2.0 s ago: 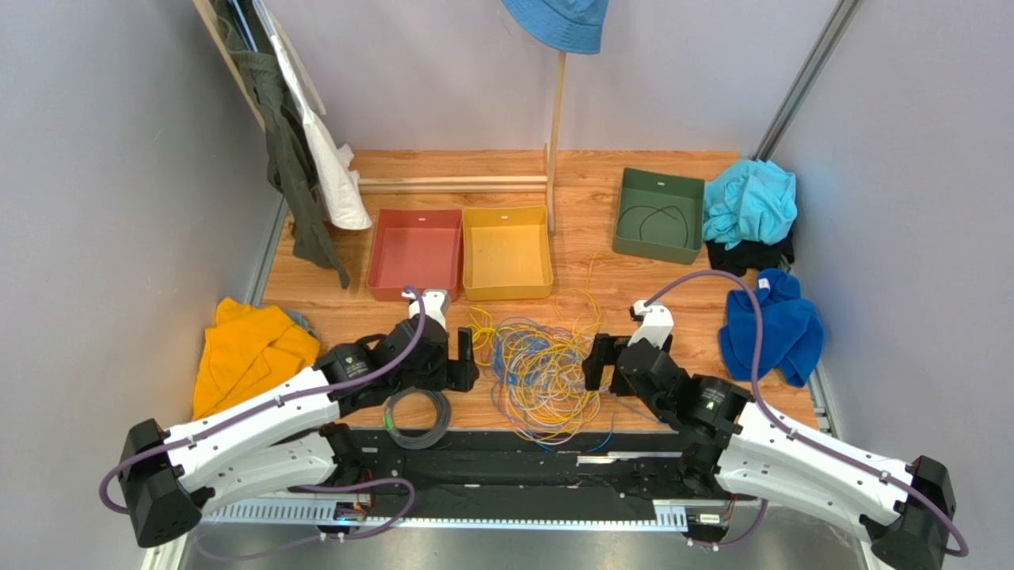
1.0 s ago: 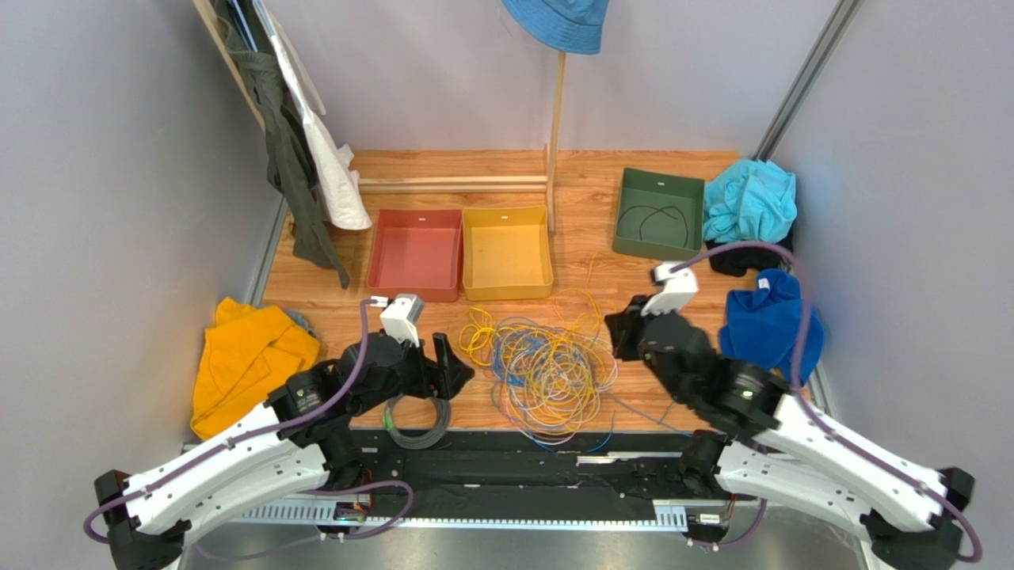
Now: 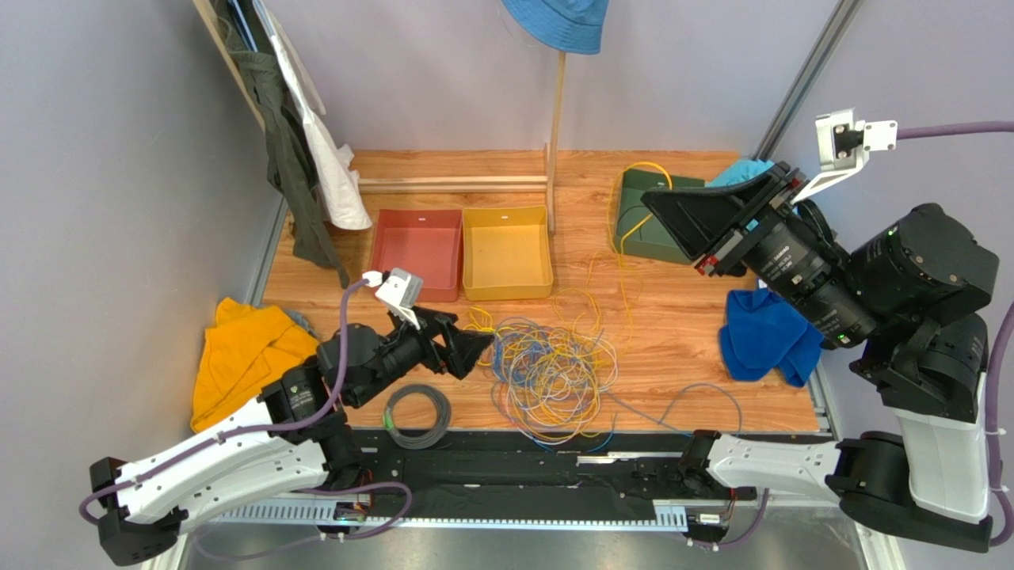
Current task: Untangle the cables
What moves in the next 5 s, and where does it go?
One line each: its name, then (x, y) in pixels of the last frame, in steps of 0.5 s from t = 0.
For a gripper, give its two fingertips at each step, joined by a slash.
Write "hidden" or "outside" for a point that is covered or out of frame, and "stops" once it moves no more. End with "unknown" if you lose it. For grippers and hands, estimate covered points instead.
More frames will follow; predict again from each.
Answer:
yellow cable: (610, 269) (568, 310) (565, 317) (560, 319) (570, 300) (568, 192) (556, 156) (538, 216) (524, 260) (515, 280) (519, 278)
robot's left gripper: (458, 316)/(494, 334) (519, 296)/(555, 327) (504, 280)/(540, 311) (534, 295)/(564, 332) (518, 295)/(552, 325) (428, 321)/(464, 333) (461, 328)/(497, 349) (467, 325)/(497, 351) (482, 290)/(516, 324) (521, 292)/(557, 325) (511, 298)/(546, 331)
robot's right gripper: (639, 193)/(639, 193) (570, 262)/(570, 262) (568, 284)/(568, 284) (550, 288)/(550, 288) (564, 246)/(564, 246) (616, 129)/(616, 129) (571, 114)/(571, 114) (562, 145)/(562, 145) (522, 215)/(522, 215) (511, 244)/(511, 244) (524, 243)/(524, 243)

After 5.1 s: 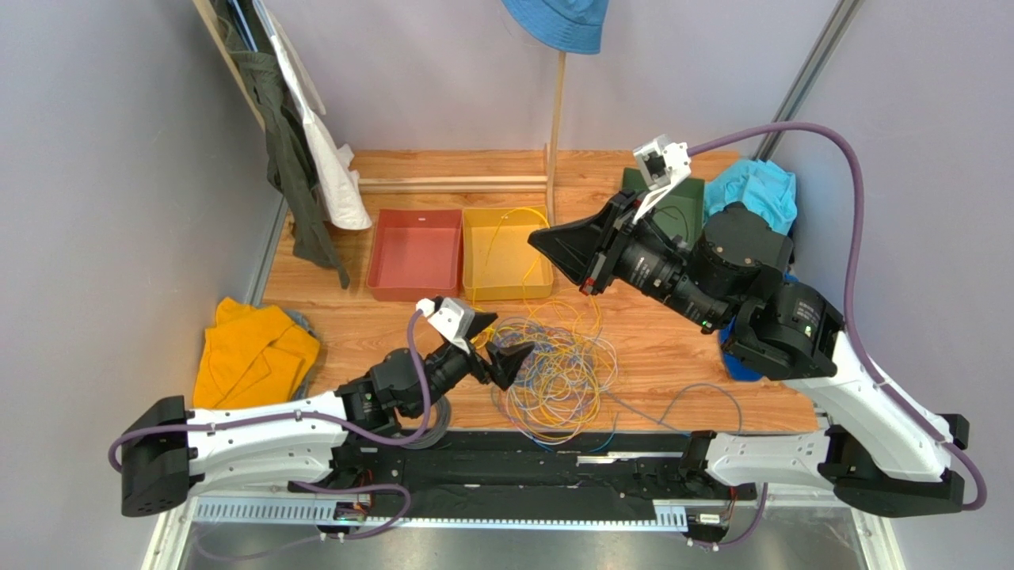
yellow cable: (520, 277) (529, 277) (530, 292) (507, 297) (468, 253) (471, 215) (474, 229) (476, 195) (486, 175) (498, 208) (489, 185)
robot's left gripper: (496, 315)/(533, 343) (506, 326)/(540, 356) (552, 318)/(552, 318) (494, 244)/(494, 244) (516, 171)/(516, 171) (485, 89)/(485, 89) (506, 90)/(506, 90) (502, 54)/(502, 54) (512, 27)/(512, 27) (525, 118)/(525, 118) (509, 32)/(509, 32)
robot's right gripper: (532, 237)/(532, 237) (536, 232)/(536, 232) (534, 269)/(534, 269) (561, 311)/(582, 305) (561, 336)/(586, 331) (566, 363)/(589, 360) (577, 359)/(596, 358) (576, 365)/(594, 363) (581, 366)/(598, 364) (586, 374)/(602, 373) (586, 375)/(601, 375)

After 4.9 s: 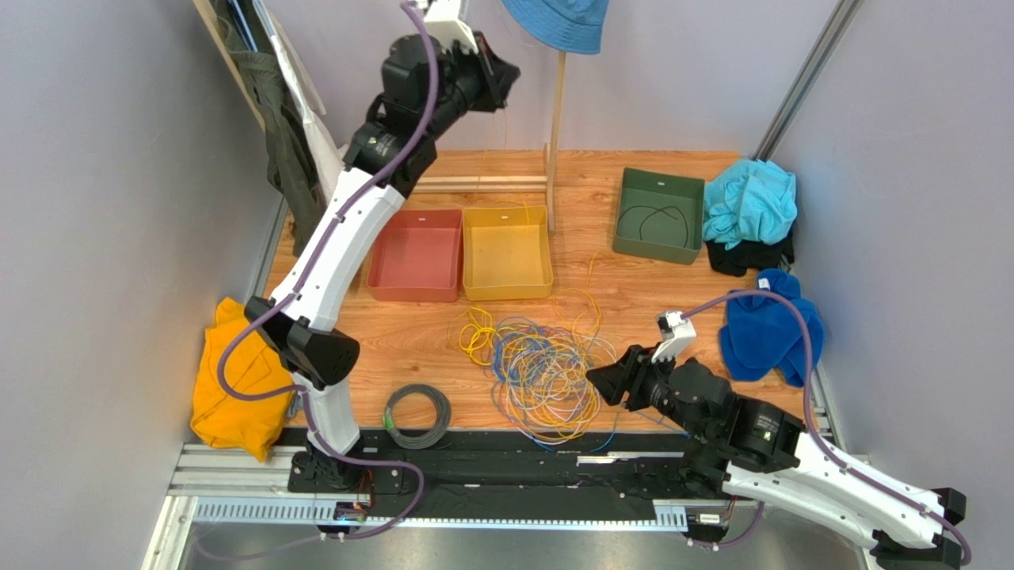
yellow cable: (494, 190) (472, 171) (488, 159) (500, 228) (506, 252) stops
yellow cable: (550, 382) (550, 382) (550, 382) (550, 382) (550, 382) (550, 382) (550, 382) (550, 382) (545, 374) (535, 359) (494, 302)
yellow cable: (547, 385) (547, 385) (547, 385) (547, 385) (547, 385) (547, 385) (547, 385) (547, 385) (542, 377) (533, 362) (492, 310)
yellow cable: (542, 377) (542, 377) (542, 377) (542, 377) (542, 377) (542, 377) (542, 377) (542, 377) (538, 370) (531, 358) (494, 319)
robot's left gripper: (518, 69)/(518, 69) (505, 20)/(505, 20) (512, 28)/(512, 28) (526, 107)/(526, 107) (520, 171)/(520, 171) (507, 218)/(523, 217) (479, 253)/(501, 253) (505, 382)/(535, 398) (530, 375)/(556, 388) (536, 357)/(536, 357) (479, 252)/(479, 252)

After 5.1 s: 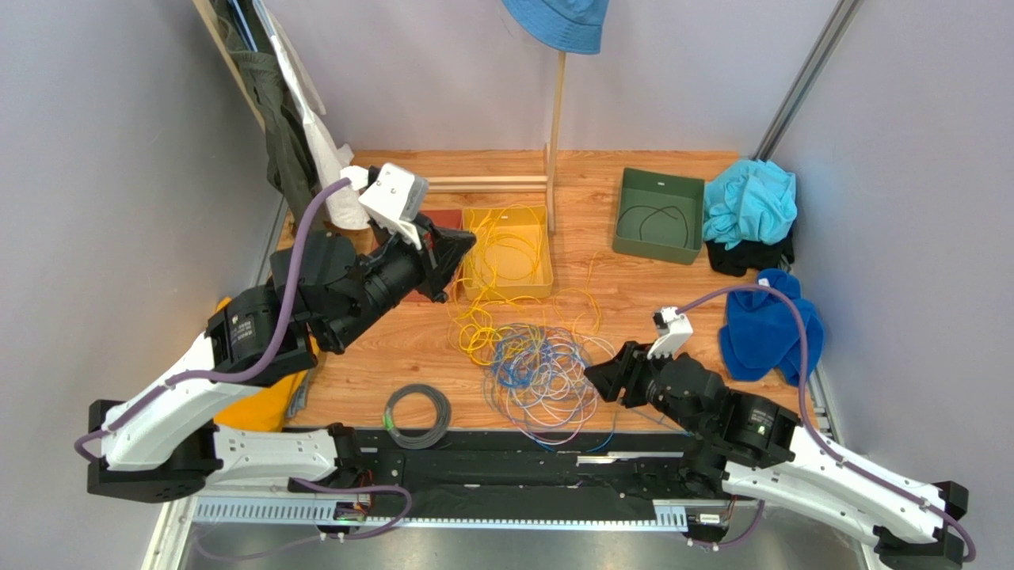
yellow cable: (482, 285) (493, 316) (494, 329) (494, 326) (560, 307) (628, 289) (655, 269) (607, 232) (549, 197) (522, 182) (513, 189)
yellow cable: (480, 295) (488, 326) (490, 337) (486, 336) (484, 335) (484, 339) stops
yellow cable: (483, 307) (493, 332) (493, 342) stops
robot's left gripper: (475, 236)/(475, 236) (487, 270)/(487, 270) (488, 288)/(488, 288) (490, 292)/(490, 292) (462, 295)/(462, 295) (442, 315)/(449, 315) (405, 311)/(450, 314) (440, 322)/(475, 333) (435, 362)/(462, 369) (430, 371)/(457, 376) (429, 372)/(457, 378)
robot's right gripper: (585, 372)/(601, 372) (575, 314)/(588, 306) (510, 311)/(526, 301) (485, 297)/(487, 296) (605, 277)/(605, 277) (687, 266)/(687, 266) (662, 254)/(662, 254) (613, 226)/(613, 226) (542, 123)/(542, 123) (518, 91)/(518, 91) (510, 94)/(510, 94)

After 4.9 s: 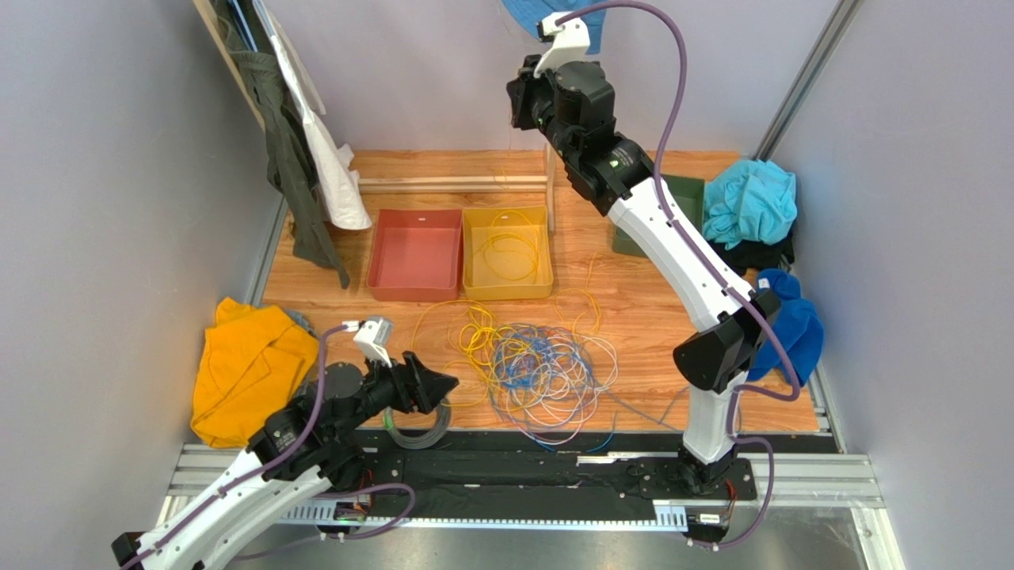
yellow cable: (513, 182) (509, 243) (509, 240) (510, 238) (507, 252) stops
yellow cable: (485, 344) (485, 344) (485, 344) (485, 344) (485, 344) (485, 344) (474, 327) (453, 293) (455, 242) (489, 230) (500, 233)
robot's left gripper: (429, 372)/(457, 377) (429, 373)/(456, 378) (429, 374)/(456, 379) (430, 376)/(457, 381) (430, 377)/(460, 382) (440, 360)/(474, 364) (481, 356)/(484, 356) (439, 254)/(439, 254) (444, 162)/(444, 162) (487, 129)/(487, 129) (498, 140)/(498, 140)
robot's right gripper: (511, 86)/(511, 86) (514, 193)/(514, 193) (512, 116)/(512, 116) (514, 143)/(514, 143) (501, 243)/(526, 240) (545, 258)/(572, 257) (577, 305)/(599, 304) (582, 319)/(601, 318) (590, 330)/(606, 326) (603, 340)/(620, 336) (613, 335)/(630, 331)

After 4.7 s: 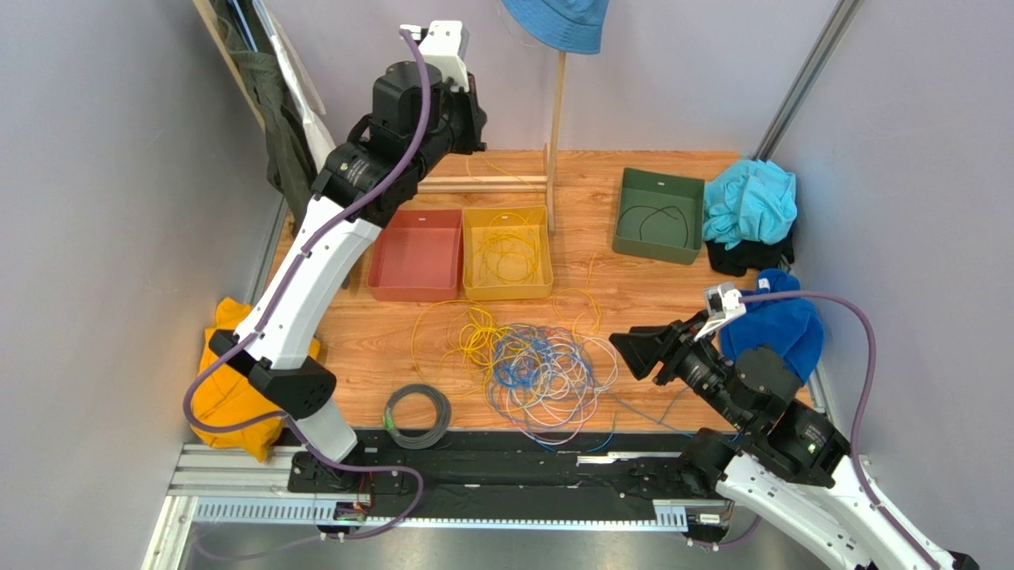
yellow cable: (496, 222) (503, 242) (507, 254) stops
yellow cable: (483, 344) (483, 344) (483, 344) (483, 344) (483, 344) (483, 342) (473, 306) (455, 215) (490, 196) (508, 218) (509, 245)
robot's left gripper: (485, 116)/(485, 116) (499, 171)/(499, 171) (484, 229)/(494, 228) (453, 220)/(497, 220) (442, 336)/(482, 341) (467, 354)/(475, 356) (453, 273)/(453, 273) (418, 153)/(418, 153) (449, 114)/(449, 114) (485, 148)/(485, 148) (496, 164)/(496, 164)
robot's right gripper: (609, 337)/(626, 332) (609, 340)/(627, 336) (608, 340)/(626, 336) (603, 344)/(619, 342) (595, 351)/(610, 349) (593, 355)/(607, 355) (594, 354)/(608, 354) stops

